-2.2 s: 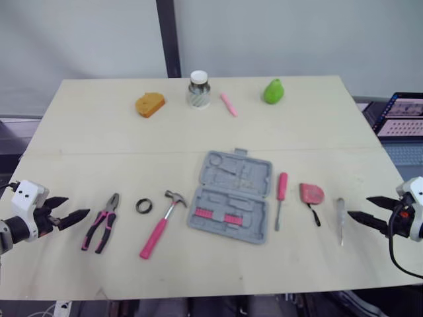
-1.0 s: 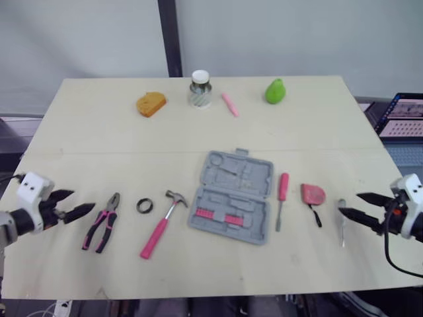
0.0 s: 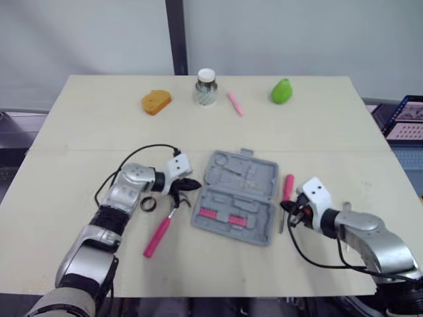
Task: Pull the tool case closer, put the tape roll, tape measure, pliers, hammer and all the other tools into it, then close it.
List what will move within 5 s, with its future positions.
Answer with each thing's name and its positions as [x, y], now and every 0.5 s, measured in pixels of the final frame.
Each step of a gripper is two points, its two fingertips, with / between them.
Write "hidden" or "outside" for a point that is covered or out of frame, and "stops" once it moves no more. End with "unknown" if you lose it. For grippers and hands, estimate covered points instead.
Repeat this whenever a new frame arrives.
grey tool case: [237, 197] [239, 199] [233, 210] [227, 231] [228, 246] [227, 253] [226, 258] [225, 262] stops
pink-handled hammer: [167, 221] [166, 221] [163, 221] [162, 220] [159, 219] [156, 218] stops
left gripper: [197, 182]/[202, 186] [207, 183]/[212, 185] [199, 197]/[203, 200] [190, 221]/[194, 223] [188, 235]/[193, 237] [186, 244]/[190, 246] [185, 248]/[189, 251] [184, 251]/[188, 254] [182, 248]/[186, 251] [144, 220]/[150, 225] [84, 209]/[99, 217]
right gripper: [284, 201]/[280, 204] [278, 199]/[274, 201] [269, 207]/[265, 208] [265, 223]/[261, 224] [266, 236]/[262, 238] [265, 243]/[261, 245] [264, 249]/[260, 251] [264, 254]/[260, 256] [267, 252]/[263, 254] [319, 232]/[314, 235] [380, 219]/[365, 224]

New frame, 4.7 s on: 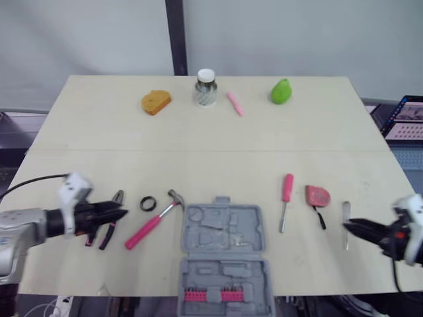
black tape roll: [148, 204] [148, 204] [148, 204] [148, 204] [148, 204] [148, 204] [148, 204] [172, 202] [192, 208] [196, 214] [195, 214]
left gripper: [122, 205]/[129, 211] [58, 212]/[80, 220] [95, 200]/[112, 216] [139, 200]/[144, 212] [147, 200]/[149, 210] [149, 203]/[151, 213] [148, 205]/[150, 211] [172, 204]/[175, 208] [192, 211]/[196, 215] [196, 218]/[199, 222] [195, 216]/[199, 220]
right gripper: [349, 220]/[342, 225] [401, 218]/[379, 223] [342, 187]/[326, 206] [258, 181]/[252, 214] [238, 182]/[233, 216] [237, 185]/[232, 220] [238, 189]/[232, 223] [247, 196]/[242, 230] [262, 198]/[256, 232] [271, 196]/[263, 231] [271, 195]/[262, 230]

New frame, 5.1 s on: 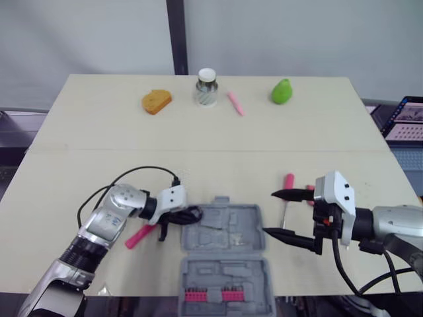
left gripper: [194, 216]/[198, 219] [196, 214]/[197, 228] [198, 203]/[201, 214] [200, 207]/[201, 216] [201, 209]/[203, 218] [201, 208]/[203, 219] [193, 208]/[195, 218] [154, 204]/[162, 218] [115, 201]/[129, 217] [97, 198]/[114, 217] [157, 198]/[168, 223]
right gripper: [270, 195]/[262, 229] [269, 192]/[260, 227] [268, 193]/[259, 228] [268, 193]/[259, 228] [268, 193]/[259, 228] [268, 192]/[259, 227] [275, 192]/[265, 226] [310, 197]/[295, 222] [345, 202]/[326, 218] [370, 207]/[346, 215] [353, 210]/[330, 216]

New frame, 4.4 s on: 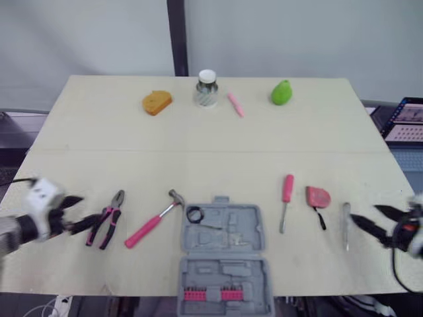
pink tape measure: [317, 197] [317, 197] [317, 197] [317, 196] [316, 200] [306, 224] [295, 251] [295, 252] [294, 254] stops
left gripper: [85, 198]/[103, 216] [145, 198]/[157, 222] [205, 197]/[211, 228] [241, 196]/[244, 231] [239, 199]/[241, 233] [232, 215]/[228, 249] [225, 229]/[216, 263] [224, 230]/[215, 265] [224, 229]/[215, 264] [219, 229]/[212, 264] [214, 234]/[209, 273]
right gripper: [373, 206]/[350, 215] [356, 209]/[333, 216] [339, 212]/[316, 217] [324, 212]/[305, 215] [316, 214]/[307, 215] [304, 241]/[300, 240] [292, 269]/[287, 269] [294, 272]/[289, 271] [297, 274]/[291, 275] [307, 268]/[296, 280] [302, 251]/[300, 277]

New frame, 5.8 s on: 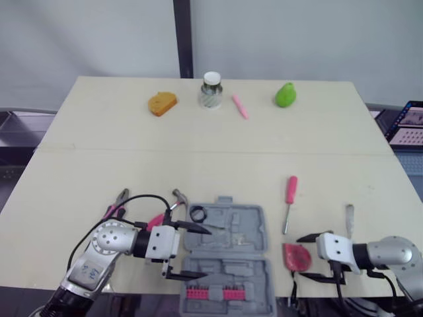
pink tape measure: [297, 258] [294, 243] [281, 216] [261, 208] [251, 215] [249, 217] stops
left gripper: [212, 233]/[208, 275] [208, 229]/[205, 269] [204, 220]/[206, 257] [209, 217]/[217, 252] [212, 215]/[221, 250] [212, 213]/[221, 247] [212, 213]/[222, 247] [213, 213]/[222, 247] [213, 213]/[222, 248] [212, 214]/[220, 248] [209, 214]/[217, 249]
right gripper: [295, 240]/[298, 273] [295, 229]/[295, 256] [284, 205]/[281, 229] [266, 200]/[263, 219] [257, 207]/[255, 225] [254, 208]/[252, 227] [253, 209]/[252, 229] [252, 210]/[251, 231] [251, 209]/[250, 231] [244, 204]/[243, 226] [239, 204]/[239, 217]

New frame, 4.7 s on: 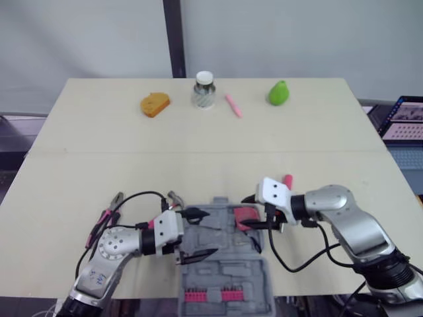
pink-handled hammer: [157, 219] [157, 219] [157, 219] [157, 219] [157, 219] [157, 219] [157, 221] [157, 221] [154, 221] [151, 223] [148, 224]
black tape roll: [195, 216] [195, 216] [195, 216] [195, 216] [195, 216] [196, 217] [196, 218] [195, 217] [193, 217] [189, 218] [187, 218]
left gripper: [210, 214]/[218, 249] [208, 213]/[216, 248] [208, 213]/[216, 249] [208, 214]/[215, 249] [206, 214]/[213, 249] [204, 214]/[211, 250] [201, 212]/[208, 246] [186, 199]/[196, 229] [78, 202]/[98, 221] [52, 213]/[75, 228] [74, 210]/[99, 225]
right gripper: [241, 201]/[239, 223] [238, 205]/[239, 213] [245, 213]/[244, 220] [241, 212]/[240, 220] [239, 211]/[238, 219] [238, 211]/[237, 218] [242, 211]/[241, 219] [264, 208]/[262, 215] [389, 221]/[368, 231] [402, 222]/[377, 230] [318, 197]/[306, 221]

